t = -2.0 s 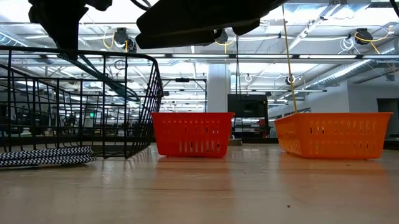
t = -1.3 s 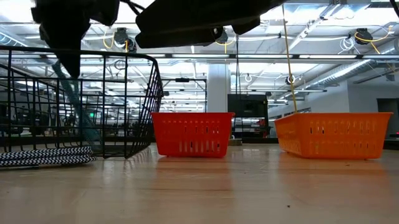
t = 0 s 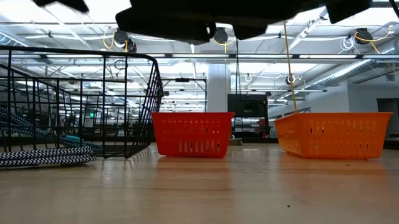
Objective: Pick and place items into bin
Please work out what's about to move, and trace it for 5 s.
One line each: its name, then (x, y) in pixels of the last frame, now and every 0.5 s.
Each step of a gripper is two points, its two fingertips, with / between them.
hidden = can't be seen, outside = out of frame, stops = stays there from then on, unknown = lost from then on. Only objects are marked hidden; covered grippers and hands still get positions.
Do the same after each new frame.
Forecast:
black and white cord bundle: (45, 157) (45, 157) (45, 157) (45, 157) (45, 157) (44, 157) (46, 155) (45, 153) (59, 96) (68, 42) (84, 22)
right gripper: (117, 17)/(120, 27) (34, 75)/(41, 85) (9, 118)/(15, 126) outside outside (24, 17)/(66, 41) (24, 19)/(66, 42) (23, 19)/(66, 42) (27, 26)/(69, 47) (70, 29)/(89, 45) outside

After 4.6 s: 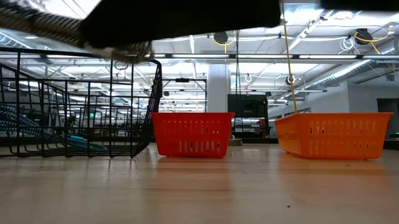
black and white cord bundle: (70, 32) (88, 20) (106, 7) (100, 37) (89, 77) (74, 120) (65, 146) stops
left gripper: outside outside outside outside (66, 63)/(69, 61) (80, 76)/(83, 73) (89, 84)/(91, 80) outside outside outside outside

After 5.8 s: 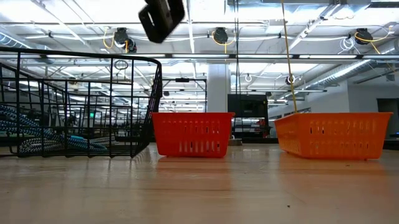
left gripper: outside outside outside outside (266, 22)/(269, 1) outside outside outside (340, 70)/(344, 62) outside outside

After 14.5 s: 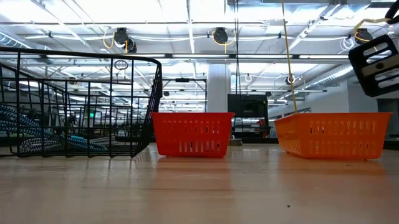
white printed box: hidden (397, 25) (282, 37) (282, 58) (304, 41) (307, 44) (310, 59) (313, 47) (330, 73) (319, 91) (306, 100)
right gripper: outside outside (314, 24)/(316, 30) (306, 45)/(309, 49) (329, 26)/(330, 32) (332, 30)/(334, 36) (336, 45)/(337, 50) (337, 32)/(338, 37) (344, 54)/(344, 52) (330, 70)/(331, 67) (315, 77)/(318, 75)

